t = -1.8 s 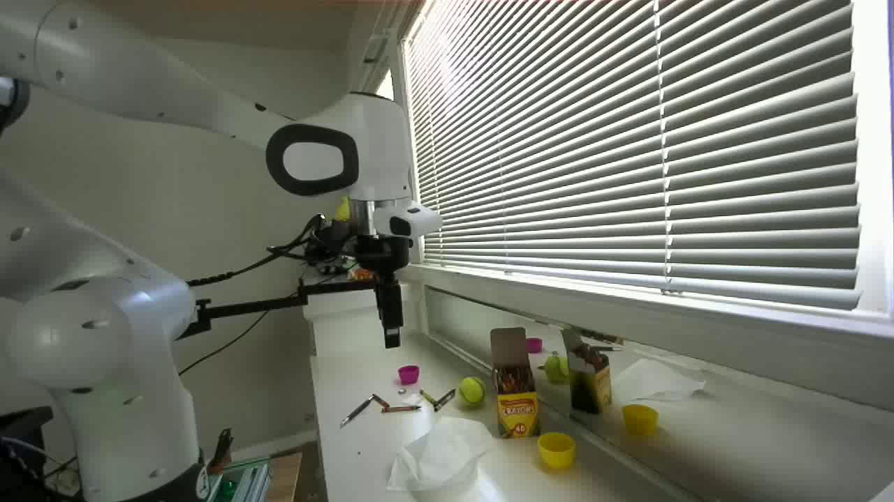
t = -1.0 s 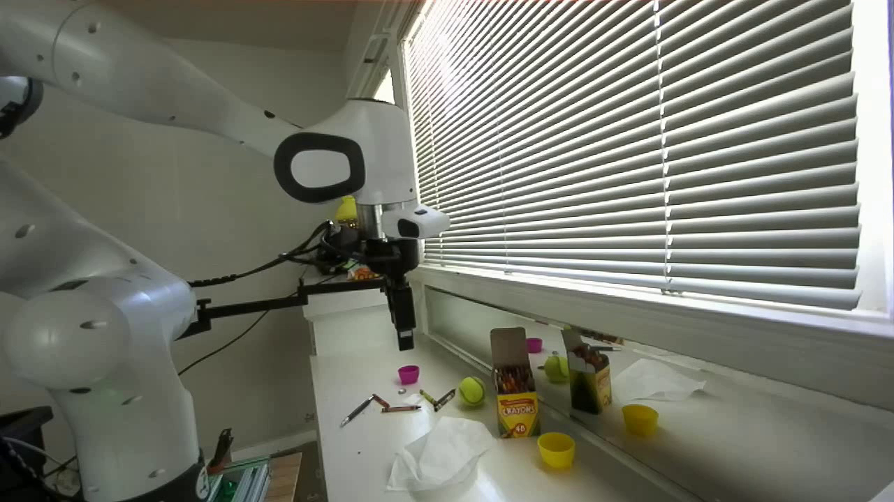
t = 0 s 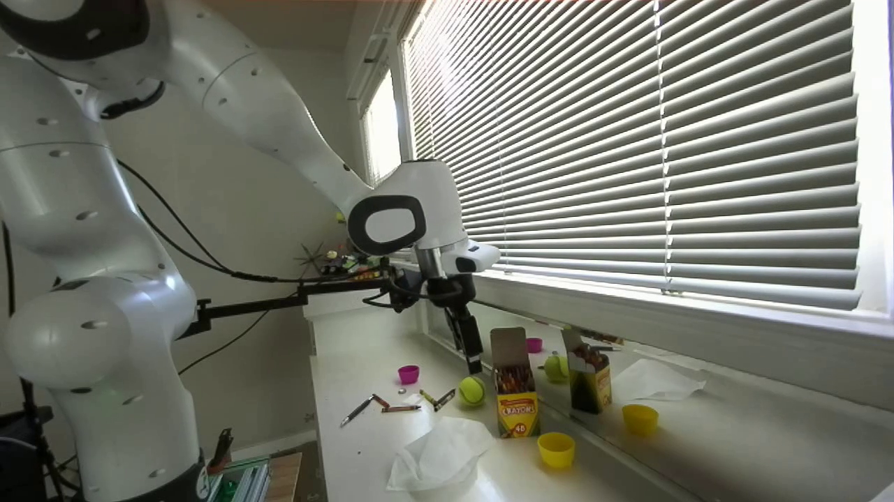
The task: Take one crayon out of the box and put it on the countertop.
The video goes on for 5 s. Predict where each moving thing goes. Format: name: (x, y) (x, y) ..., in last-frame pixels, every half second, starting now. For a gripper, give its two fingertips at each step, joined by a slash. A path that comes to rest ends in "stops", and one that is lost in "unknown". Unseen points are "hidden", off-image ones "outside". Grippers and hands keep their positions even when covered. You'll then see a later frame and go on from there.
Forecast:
gripper: (475, 372)/(463, 350) (504, 377)/(490, 356) (516, 381)/(506, 366) (524, 385)/(520, 376) (524, 388)/(519, 378) (520, 385)/(519, 383) (524, 385)/(520, 380) stops

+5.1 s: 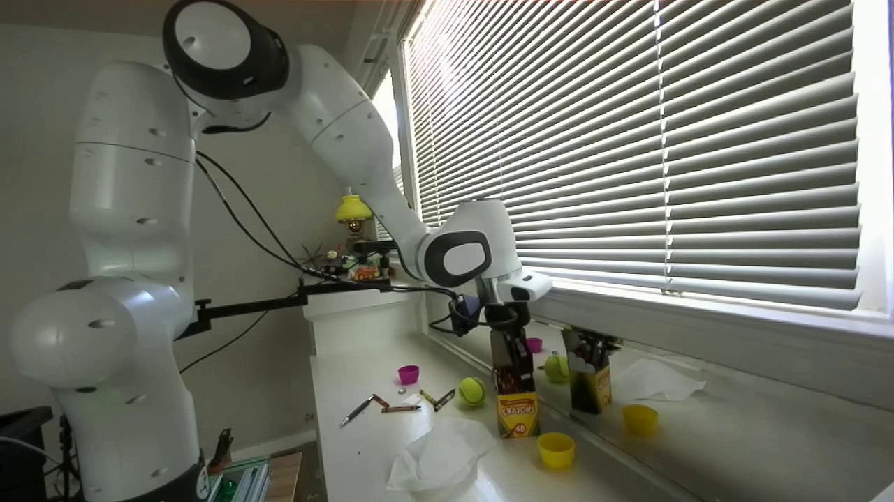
gray crayon: (531, 393) (531, 393) (531, 393) (532, 392) (531, 382) (525, 362) (508, 333) (478, 376) (447, 418) (420, 466) hidden
gripper: (528, 388)/(525, 383) (528, 390)/(525, 385) (529, 390)/(528, 388) (531, 385)/(530, 384) (529, 371)/(528, 369) (524, 344)/(523, 343) (509, 315)/(508, 314) (488, 320)/(488, 319) (462, 381)/(463, 380) (434, 443)/(435, 442) (439, 482)/(440, 481)

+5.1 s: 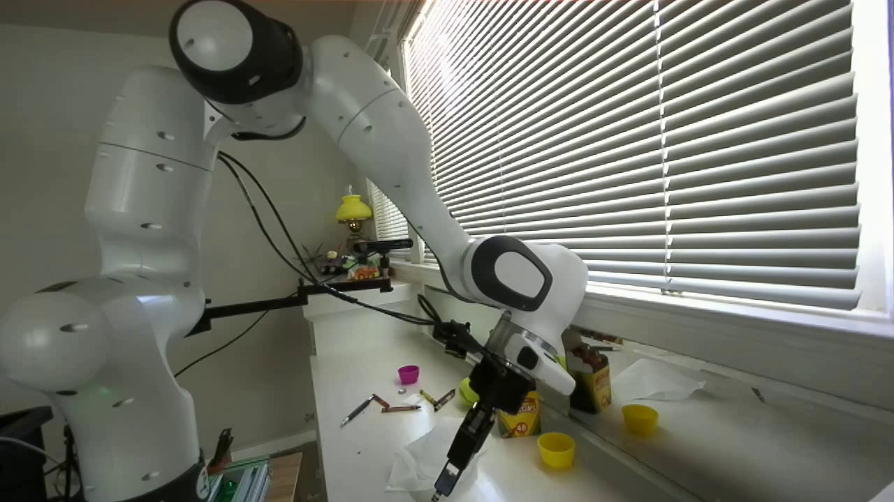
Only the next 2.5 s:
gripper: (443, 492)/(444, 491) outside outside (491, 462)/(486, 445) (475, 372)/(468, 357) (471, 358)/(464, 342)

